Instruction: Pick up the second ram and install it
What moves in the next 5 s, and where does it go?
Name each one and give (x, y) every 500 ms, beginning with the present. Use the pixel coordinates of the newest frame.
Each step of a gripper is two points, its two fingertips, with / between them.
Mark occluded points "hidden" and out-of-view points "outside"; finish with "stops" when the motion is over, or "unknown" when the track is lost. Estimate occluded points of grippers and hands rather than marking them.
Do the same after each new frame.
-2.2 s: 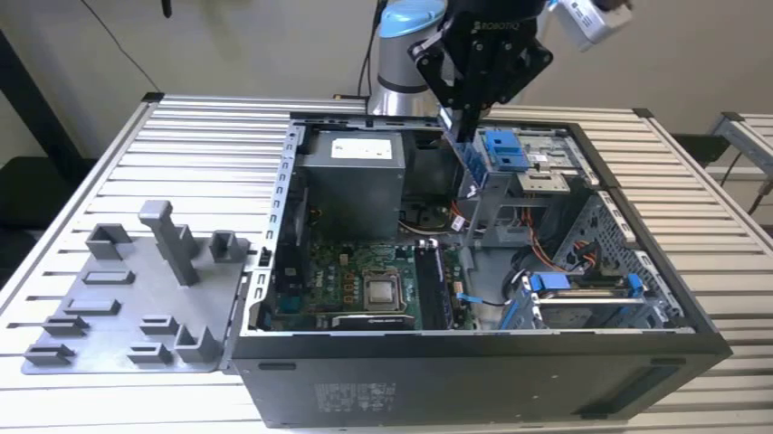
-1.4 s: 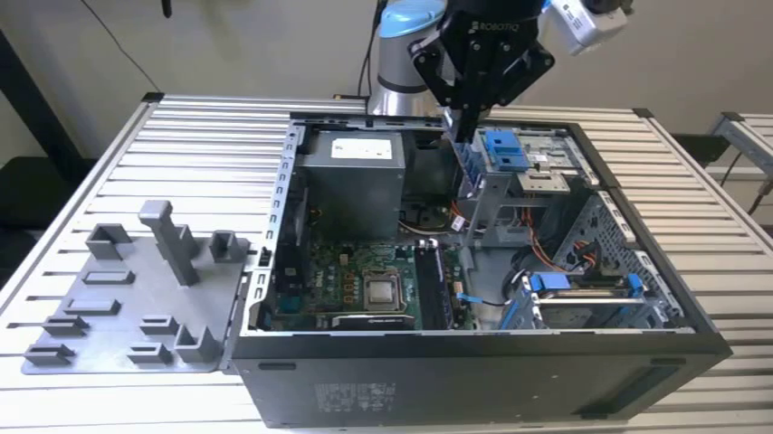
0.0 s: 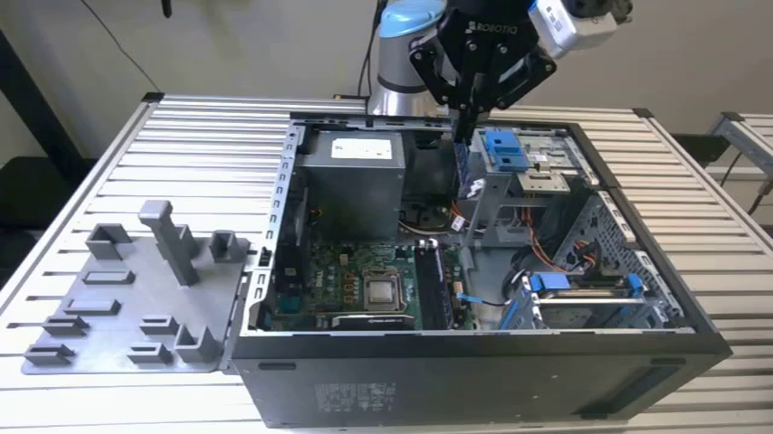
blue RAM stick: (461, 153) (461, 156) (461, 159) (460, 162) (460, 168) (460, 172) (460, 174) stops
gripper: (462, 136)/(459, 136) (462, 137)/(459, 136) (462, 137)/(459, 137) (463, 142)/(459, 141) (462, 148)/(458, 148) (460, 153)/(457, 153) stops

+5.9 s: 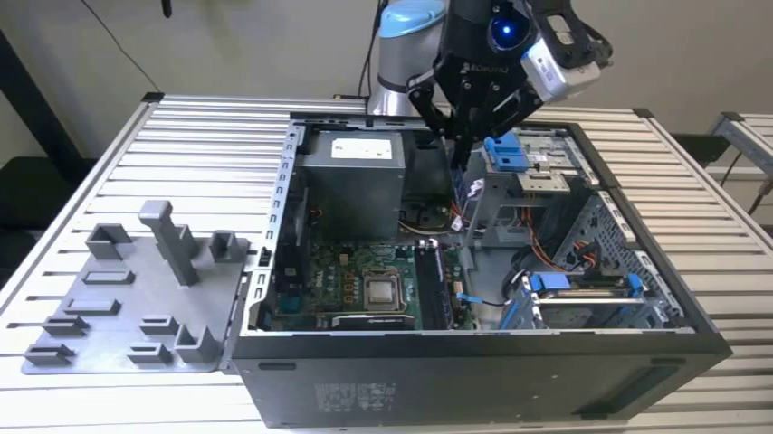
blue RAM stick: (458, 182) (457, 184) (457, 186) (457, 187) (456, 192) (455, 198) (458, 205) (461, 212) (463, 220) (464, 227) (465, 234)
gripper: (458, 162)/(455, 162) (458, 164)/(454, 163) (457, 165)/(454, 165) (457, 166)/(454, 166) (456, 170)/(453, 169) (456, 175)/(452, 175) (457, 181)/(454, 181) (460, 189)/(457, 189) (462, 197)/(459, 197) (463, 207)/(460, 207) (464, 214)/(461, 214)

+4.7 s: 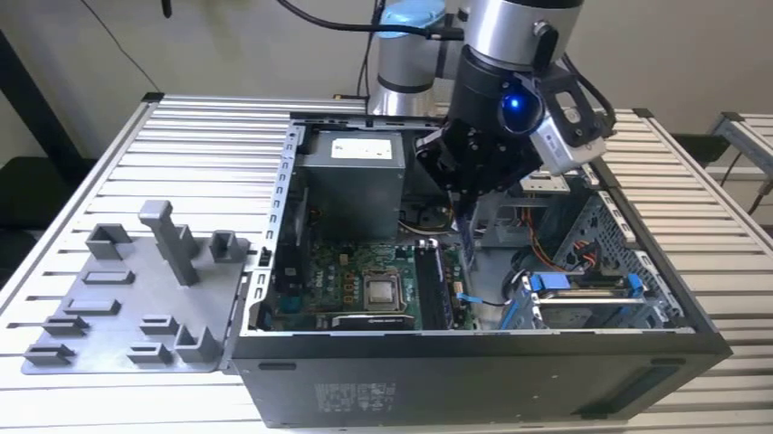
blue RAM stick: (465, 230) (465, 236) (464, 240) (463, 244) (461, 250) (457, 254) (452, 258) (448, 261) (443, 265) (431, 270) (427, 274)
gripper: (464, 210)/(460, 210) (464, 216)/(461, 216) (463, 220)/(460, 220) (462, 223)/(459, 223) (461, 228)/(458, 228) (460, 234)/(456, 234) (458, 239)/(455, 239) (453, 244)/(450, 244) (444, 248)/(440, 248) (431, 253)/(428, 253) (428, 257)/(425, 257)

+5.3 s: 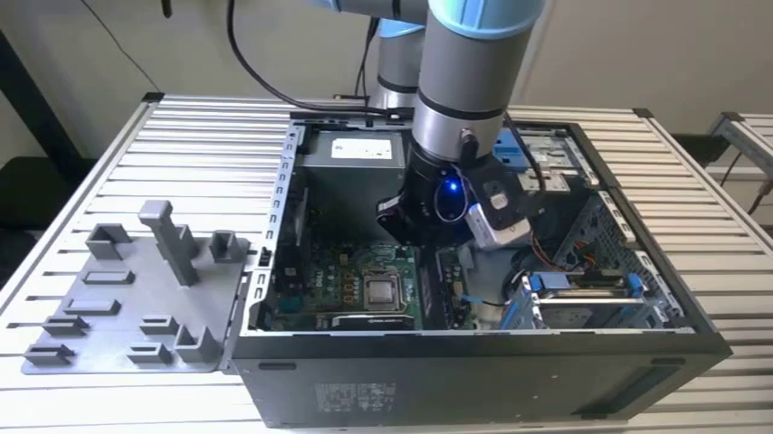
gripper: (427, 260)/(424, 260) (427, 264)/(423, 264) (426, 267)/(423, 267) (431, 270)/(428, 270) stops

